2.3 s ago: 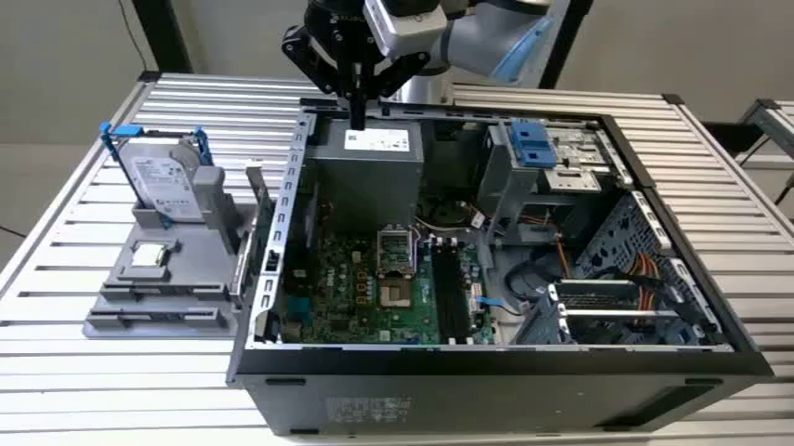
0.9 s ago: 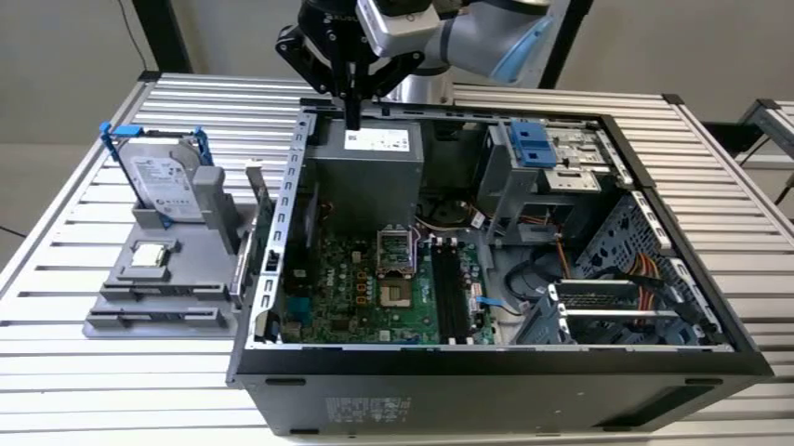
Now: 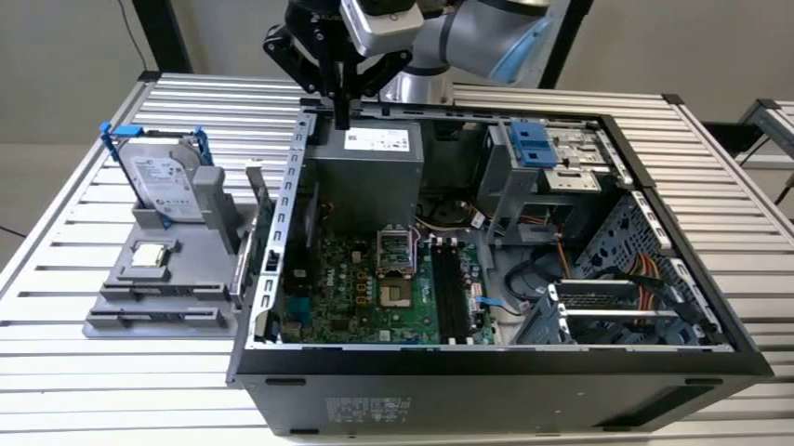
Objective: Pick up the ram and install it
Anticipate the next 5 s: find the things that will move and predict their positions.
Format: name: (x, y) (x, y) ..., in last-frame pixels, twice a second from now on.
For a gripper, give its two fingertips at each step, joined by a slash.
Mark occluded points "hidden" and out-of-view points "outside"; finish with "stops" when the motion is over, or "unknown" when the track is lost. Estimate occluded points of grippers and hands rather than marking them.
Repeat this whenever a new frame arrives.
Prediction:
gripper: (343, 124)/(343, 124) (335, 124)/(335, 124) (329, 123)/(329, 123) (324, 123)/(324, 123) (320, 123)/(320, 123) (317, 123)/(317, 123) (313, 123)/(313, 123) (309, 123)/(309, 123) (305, 123)/(305, 123) (302, 123)/(302, 123) (298, 122)/(298, 122)

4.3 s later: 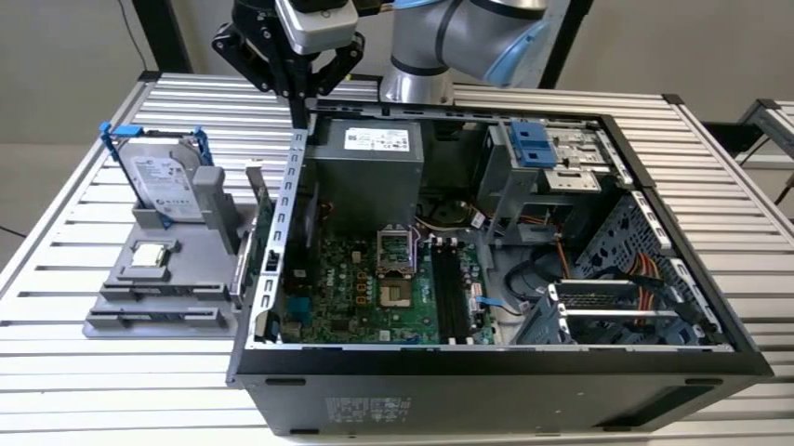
gripper: (303, 123)/(303, 123) (299, 123)/(299, 123) (296, 122)/(296, 122) (292, 122)/(292, 122) (288, 122)/(288, 122) (285, 122)/(285, 122) (282, 122)/(282, 122) (278, 122)/(278, 122) (274, 122)/(274, 122) stops

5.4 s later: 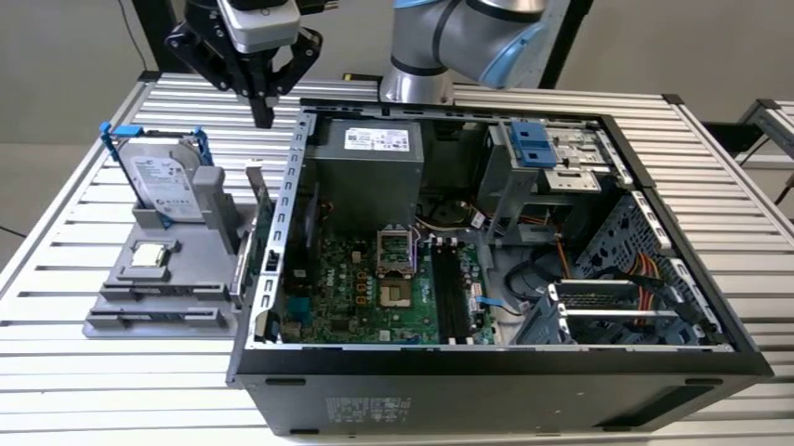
gripper: (266, 122)/(266, 122) (263, 122)/(263, 122) (259, 122)/(259, 122) (256, 122)/(256, 122) (251, 121)/(251, 121) (246, 121)/(246, 121) (241, 121)/(241, 121) (235, 121)/(235, 121) (230, 121)/(230, 121) (224, 121)/(224, 121) (219, 120)/(219, 120)

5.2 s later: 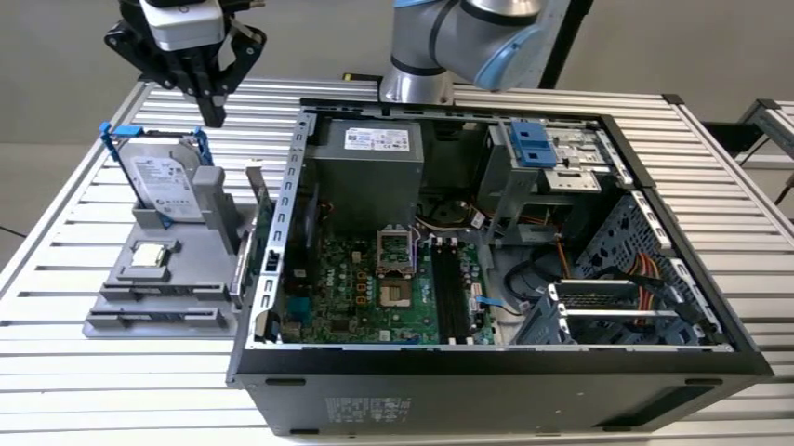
gripper: (217, 120)/(217, 120) (212, 120)/(212, 120) (207, 120)/(207, 120) (202, 120)/(202, 120) (196, 120)/(196, 120) (191, 120)/(191, 120) (186, 120)/(186, 120) (182, 119)/(182, 119) (177, 119)/(177, 119) (172, 119)/(172, 119) (168, 119)/(168, 119)

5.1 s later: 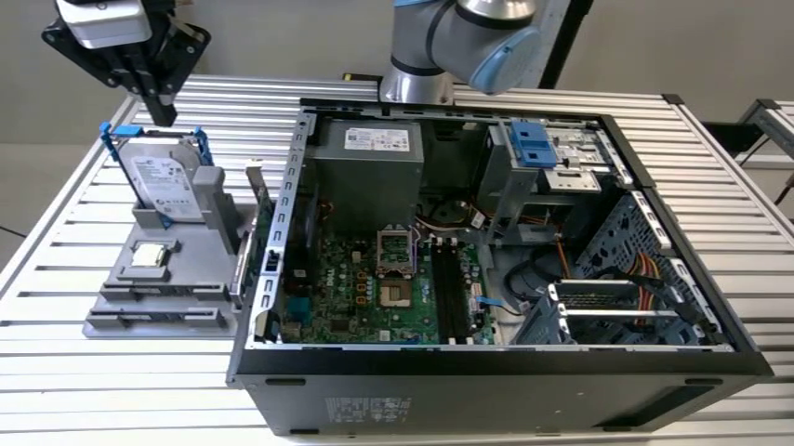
gripper: (167, 119)/(167, 119) (161, 119)/(161, 119) (156, 119)/(156, 119) (151, 119)/(151, 119) (147, 118)/(147, 118) (143, 118)/(143, 118) (141, 118)/(141, 118) (138, 118)/(138, 118) (134, 118)/(134, 118) (130, 118)/(130, 118) (127, 118)/(127, 118)

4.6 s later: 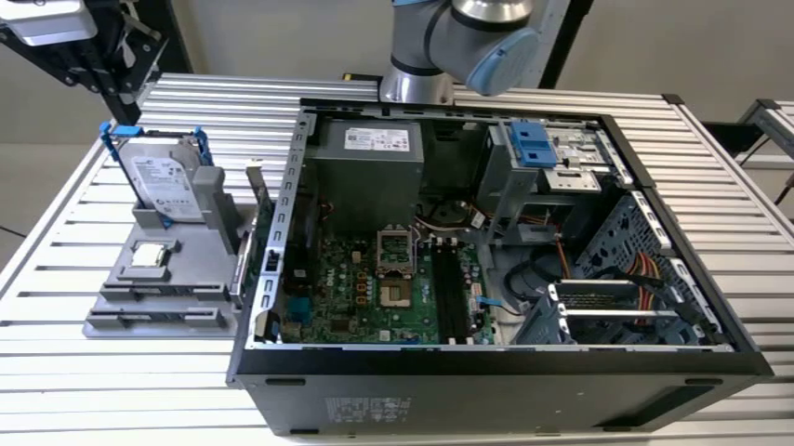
gripper: (129, 118)/(129, 118) (126, 118)/(126, 118) (126, 118)/(126, 118) (125, 119)/(125, 119) (123, 121)/(123, 121) (121, 124)/(121, 124) (118, 127)/(118, 127) (116, 130)/(116, 130) (114, 133)/(114, 133) stops

